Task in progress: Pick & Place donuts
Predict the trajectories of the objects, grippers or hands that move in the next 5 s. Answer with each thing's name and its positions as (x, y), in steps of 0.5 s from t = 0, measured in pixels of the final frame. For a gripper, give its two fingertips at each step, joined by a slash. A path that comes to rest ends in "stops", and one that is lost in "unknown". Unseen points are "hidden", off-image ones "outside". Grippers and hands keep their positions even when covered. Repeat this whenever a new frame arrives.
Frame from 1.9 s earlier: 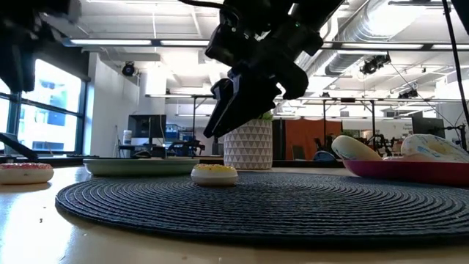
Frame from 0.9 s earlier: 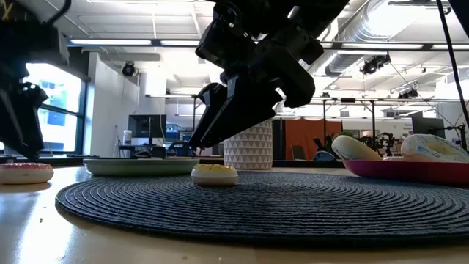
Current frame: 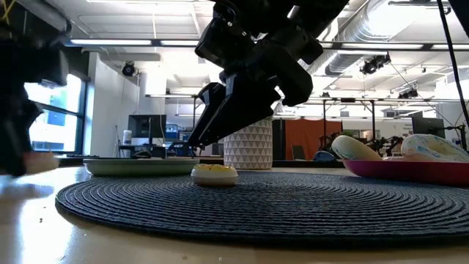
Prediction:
pink sprinkled donut: (32, 163) (107, 144) (122, 151) (123, 158) stops
yellow sprinkled donut: (214, 175) (214, 175) (214, 175) (214, 173) (210, 161) (197, 144) (181, 131) (180, 159) stops
robot's left gripper: (30, 169)/(20, 171) (118, 141)/(120, 143) (123, 149)/(123, 149) (136, 136)/(136, 134) (156, 110)/(156, 108) (154, 111)/(154, 110) (157, 106)/(159, 110) (156, 108)/(158, 110) (131, 101)/(111, 81) (16, 165)/outside outside
robot's right gripper: (204, 140)/(193, 141) (205, 142)/(194, 142) (218, 145)/(199, 143) (217, 170)/(196, 166) (220, 176)/(207, 174) (193, 142)/(192, 142) (178, 139)/(178, 138) (175, 138)/(175, 134) (179, 129)/(178, 124) (205, 111)/(201, 107) (206, 110)/(202, 107)

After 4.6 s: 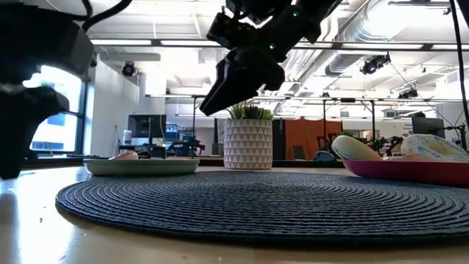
green frosted donut: hidden hidden (105, 121) (130, 149) (127, 151) (124, 154) stops
robot's left gripper: (6, 175)/outside outside (111, 120)/(110, 120) (133, 144)/(131, 144) (140, 142)/(136, 145) (184, 125)/(185, 127) (198, 118)/(199, 115) (198, 118)/(199, 115) (199, 118)/(200, 114) (202, 96)/(203, 91) (193, 22)/(195, 16)
robot's right gripper: (206, 111)/(202, 108) (206, 110)/(202, 107) (208, 112)/(203, 109) (217, 120)/(211, 116) (256, 119)/(247, 120) (450, 82)/(397, 100) outside outside outside outside (262, 80)/(262, 80)

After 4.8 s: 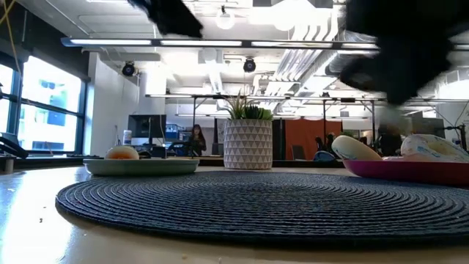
green frosted donut: (394, 119) (276, 132) (159, 145) (155, 156) stops
robot's left gripper: (203, 41)/(203, 34) (172, 33)/(175, 30) (164, 41)/(167, 39) (154, 49)/(157, 47) (140, 56)/(144, 55) (104, 28)/(108, 19) (109, 41)/(107, 26) (129, 57)/(125, 43) (129, 69)/(125, 57) (128, 78)/(123, 67) (128, 79)/(123, 67)
robot's right gripper: (399, 127)/(396, 127) (203, 94)/(203, 94) (159, 143)/(160, 143) (157, 150)/(160, 149) (170, 126)/(173, 125) (250, 44)/(250, 48) (336, 7)/(329, 15) (367, 18)/(359, 27) (363, 37)/(357, 45) (362, 43)/(356, 51) (362, 43)/(356, 51)

